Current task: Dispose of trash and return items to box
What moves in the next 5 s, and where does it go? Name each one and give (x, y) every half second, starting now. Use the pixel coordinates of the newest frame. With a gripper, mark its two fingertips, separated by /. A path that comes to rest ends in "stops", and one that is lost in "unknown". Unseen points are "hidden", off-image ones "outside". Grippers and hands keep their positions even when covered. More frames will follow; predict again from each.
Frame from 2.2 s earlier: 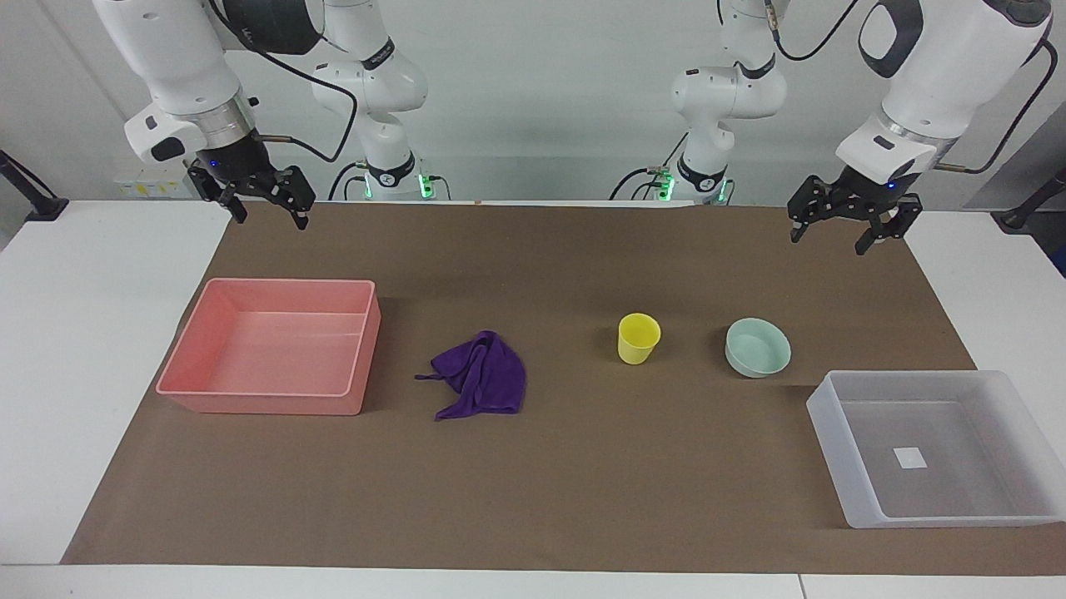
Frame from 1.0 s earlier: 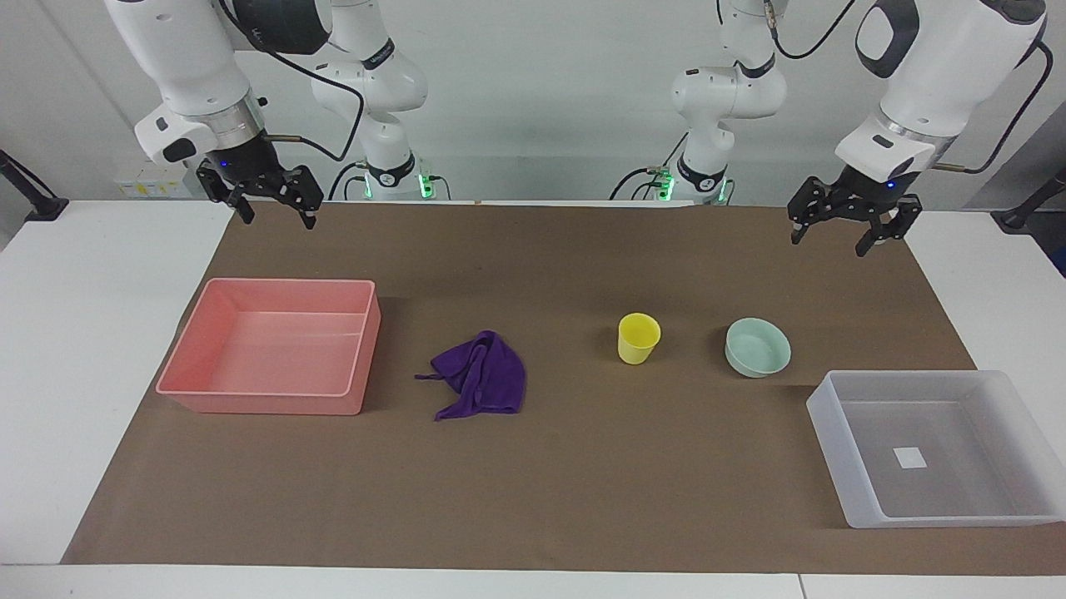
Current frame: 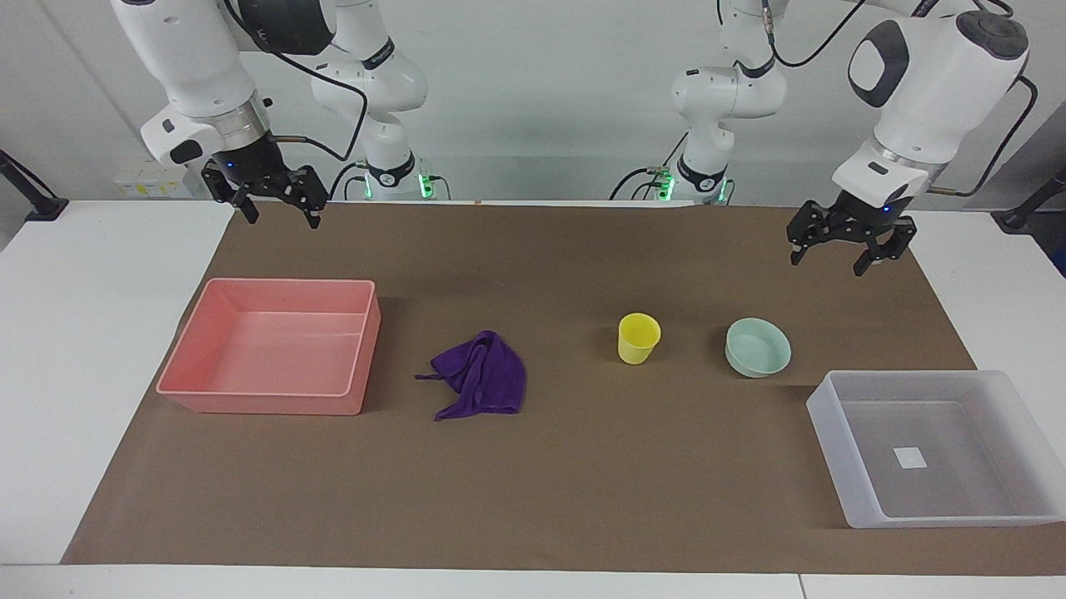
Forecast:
purple cloth: (480, 376) (480, 376) (480, 376) (480, 377) (480, 380) (478, 382) (465, 371) (421, 322) (378, 288) (297, 292) (269, 322)
mint green bowl: (758, 348) (758, 348) (758, 348) (758, 348) (764, 347) (799, 347) (863, 359) (936, 400) (939, 439) (922, 450) (918, 451)
robot's left gripper: (797, 263)/(855, 272) (796, 314)/(849, 320) (774, 337)/(823, 343) (762, 353)/(805, 356) (779, 358)/(788, 359) (833, 344)/(834, 344) (895, 359)/(896, 359) (971, 394)/(972, 394) (972, 432)/(973, 432) (956, 445)/(957, 445) (947, 443)/(948, 443)
robot's right gripper: (257, 219)/(314, 224) (285, 249)/(342, 251) (390, 320)/(442, 322) (441, 353)/(489, 353) (463, 375)/(508, 372) (474, 376)/(495, 375) (473, 360)/(475, 360) (428, 300)/(431, 300) (391, 267)/(394, 268) (310, 266)/(313, 266) (270, 301)/(273, 301)

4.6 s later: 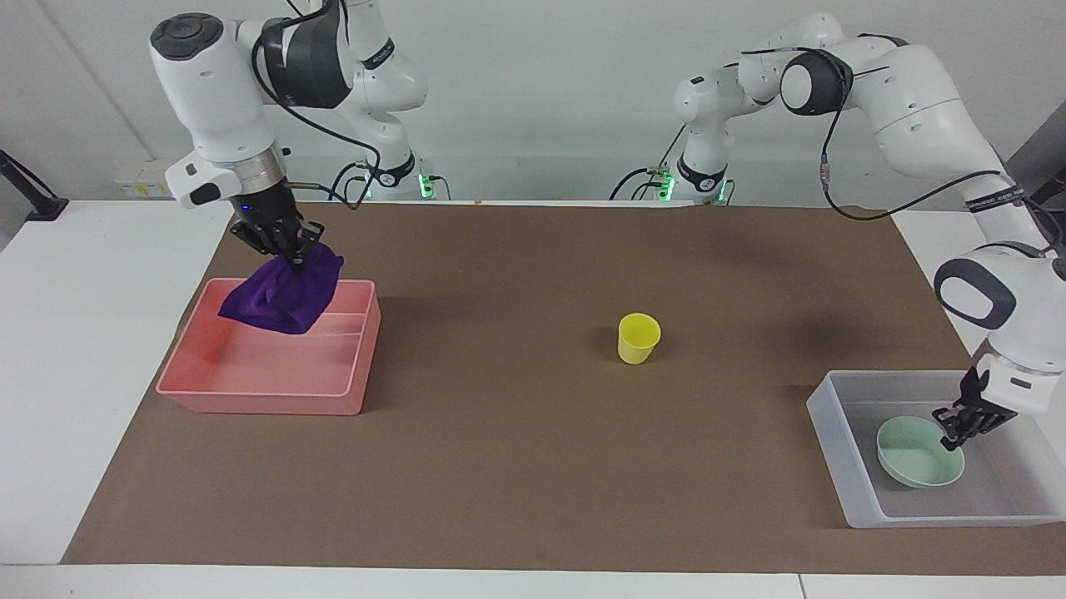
purple cloth: (283, 293) (267, 327) (275, 342) (282, 348) stops
yellow cup: (638, 338) (638, 338) (638, 338) (638, 338) (638, 338) (638, 338) (638, 339) (650, 341) (732, 348) (856, 362) (924, 387)
robot's left gripper: (950, 447)/(951, 447) (946, 443)/(950, 442) (949, 435)/(991, 429) (884, 380)/(944, 382) (740, 354)/(793, 357) (660, 336)/(706, 338) (641, 338)/(675, 339) (656, 341)/(657, 341) (740, 347)/(742, 347) (886, 357)/(887, 357) (960, 386)/(961, 386)
robot's right gripper: (296, 270)/(299, 271) (274, 307)/(277, 307) (282, 325)/(285, 326) (264, 328)/(296, 333) (248, 296)/(300, 301) (217, 221)/(275, 228) (224, 217)/(283, 222) (226, 217)/(284, 223) (231, 218)/(290, 223) (238, 213)/(296, 218) (241, 211)/(299, 216)

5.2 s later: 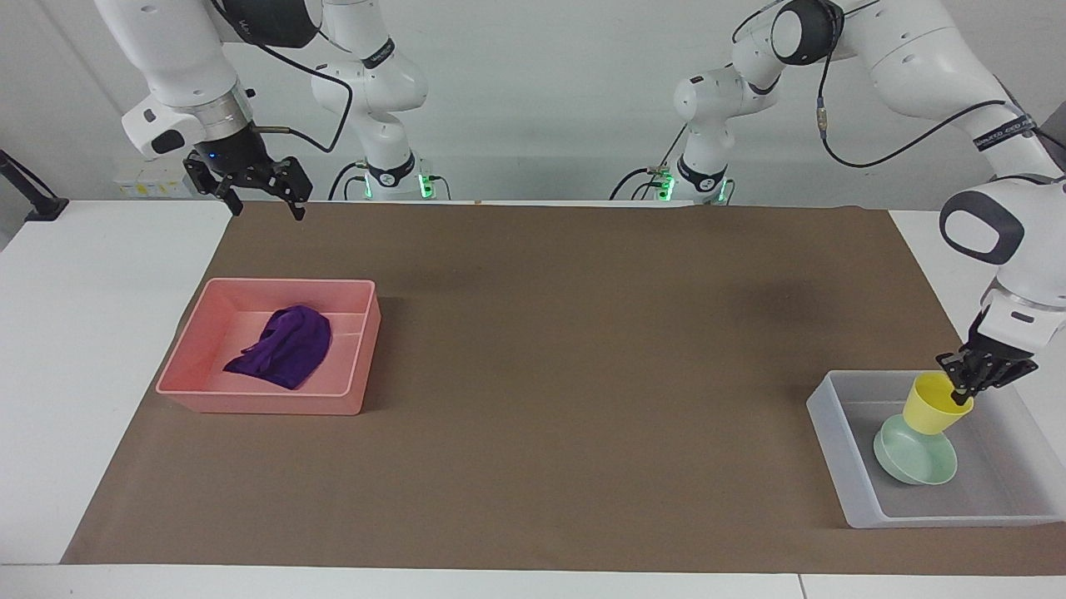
yellow cup: (934, 403) (926, 427) (927, 435) stops
robot's left gripper: (960, 402)/(962, 402) (948, 415)/(951, 415) (934, 415)/(957, 414) (917, 403)/(976, 404) (826, 366)/(884, 375) (764, 324)/(821, 333) (791, 274)/(853, 284) (796, 240)/(858, 250) (801, 238)/(862, 247) stops

